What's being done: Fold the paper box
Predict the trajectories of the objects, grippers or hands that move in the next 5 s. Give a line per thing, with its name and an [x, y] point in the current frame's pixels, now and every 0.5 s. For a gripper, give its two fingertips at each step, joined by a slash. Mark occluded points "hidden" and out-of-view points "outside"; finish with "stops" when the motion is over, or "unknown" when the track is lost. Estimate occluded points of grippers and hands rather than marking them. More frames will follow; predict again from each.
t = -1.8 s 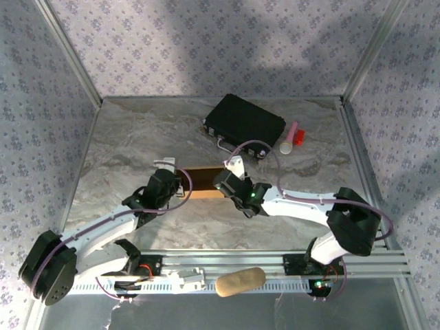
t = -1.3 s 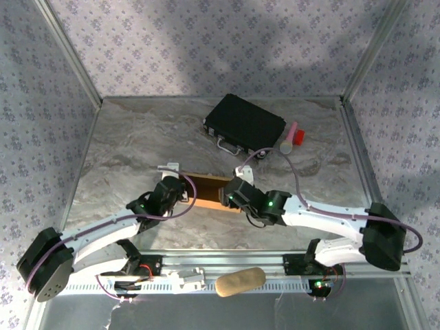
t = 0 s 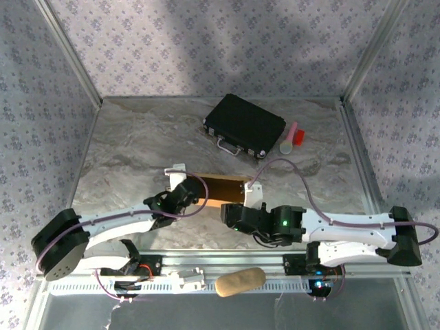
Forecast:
robot's left gripper: [188, 181]/[188, 181] [190, 182]/[190, 181] [187, 197]/[199, 196] [192, 209]/[205, 208] [171, 174]/[182, 168] [188, 182]/[196, 176] [194, 186]/[200, 183] [195, 192]/[199, 189] [194, 194]/[199, 193] [194, 197]/[198, 196] [186, 192]/[196, 190]
robot's right gripper: [226, 207]/[248, 206] [236, 195]/[255, 198] [232, 184]/[245, 195] [231, 182]/[242, 192] [262, 153]/[274, 161] [248, 172]/[259, 178] [246, 178]/[253, 182] [247, 183]/[253, 185] [249, 189]/[253, 190] [249, 193]/[252, 194] [251, 194]/[256, 195]

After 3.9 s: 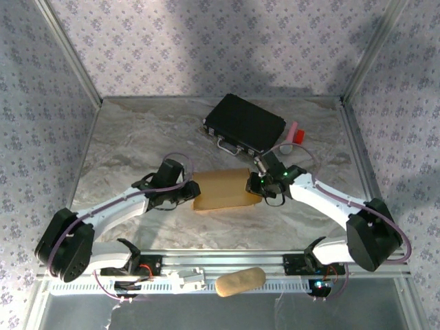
brown cardboard box: [223, 190] [224, 191] [225, 192] [226, 192] [222, 188] [219, 184] [215, 181] [212, 178] [210, 177] [208, 175] [207, 173]
robot's left gripper: [195, 194]/[199, 192] [194, 197]/[198, 196] [186, 194]/[196, 192] [194, 198]/[202, 196] [195, 194]/[199, 193] [194, 191]/[195, 191] [188, 185]/[188, 185] [185, 183]/[185, 183] [181, 184]/[181, 184] [181, 184]/[181, 184] [178, 182]/[178, 182]
robot's right gripper: [249, 188]/[253, 190] [249, 192]/[252, 193] [251, 194]/[255, 195] [247, 190]/[260, 192] [248, 195]/[263, 199] [240, 191]/[252, 197] [236, 182]/[244, 190] [235, 181]/[243, 188] [233, 176]/[242, 182] [229, 177]/[237, 183] [234, 175]/[242, 182]

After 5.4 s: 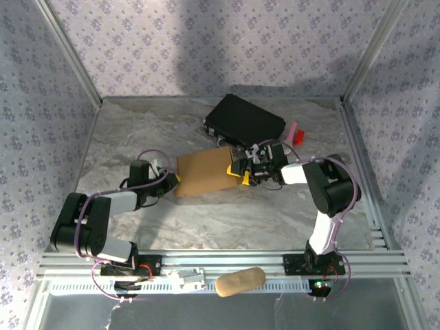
brown cardboard box: [206, 171] [207, 170] [211, 165] [214, 164] [215, 167] [217, 169] [220, 170] [222, 172] [222, 177] [215, 185] [211, 190]
robot's left gripper: [178, 181]/[178, 181] [177, 181]/[179, 180] [168, 180]/[176, 166] [174, 176]/[179, 155] [189, 165]/[207, 177] [201, 167]/[207, 191] [209, 168]/[212, 186] [211, 169]/[213, 180] [212, 173]/[213, 183] [205, 182]/[207, 191] [202, 186]/[202, 195]
robot's right gripper: [227, 172]/[235, 179] [221, 171]/[226, 176] [228, 163]/[230, 170] [230, 163]/[232, 173] [234, 166]/[235, 176] [238, 167]/[239, 176] [238, 167]/[240, 176] [239, 167]/[241, 176] [246, 161]/[250, 179] [269, 157]/[278, 164] [247, 183]/[261, 178]

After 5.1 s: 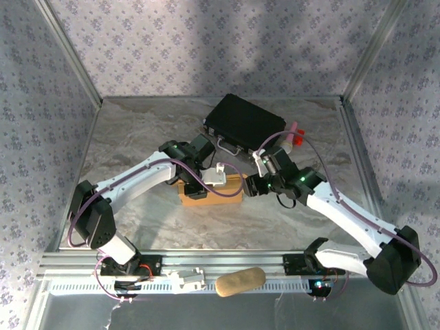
robot's left gripper: [202, 185]/[202, 195] [202, 185]/[203, 194] [202, 183]/[203, 194] [202, 183]/[203, 194] [202, 183]/[203, 193] [202, 183]/[203, 193] [202, 183]/[203, 193] [201, 182]/[203, 193] [201, 182]/[203, 193] [202, 179]/[205, 191] [189, 169]/[199, 181]
robot's right gripper: [245, 185]/[260, 179] [242, 182]/[254, 177] [242, 179]/[249, 176] [244, 173]/[256, 169] [244, 173]/[252, 169] [245, 174]/[248, 172] [244, 174]/[245, 174] stops

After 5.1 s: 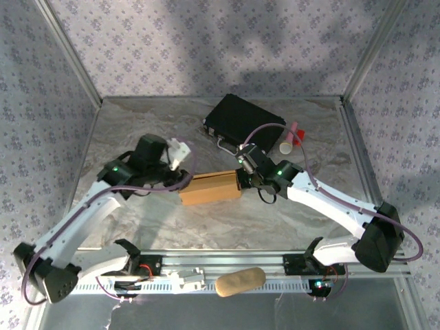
robot's left gripper: [179, 167]/[190, 176] [168, 179]/[179, 182] [171, 184]/[178, 186] [174, 186]/[180, 188] [174, 185]/[180, 186] [175, 186]/[180, 187] [176, 187]/[176, 187] [176, 181]/[176, 181] [176, 177]/[177, 177] [178, 181]/[178, 181] [180, 182]/[180, 182]

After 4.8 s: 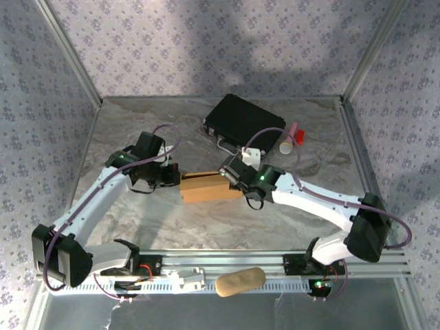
robot's right gripper: [243, 176]/[243, 176] [243, 179]/[249, 179] [243, 178]/[256, 180] [228, 173]/[244, 191] [209, 169]/[221, 194] [202, 172]/[212, 194] [201, 175]/[207, 188] [201, 175]/[206, 186] stops

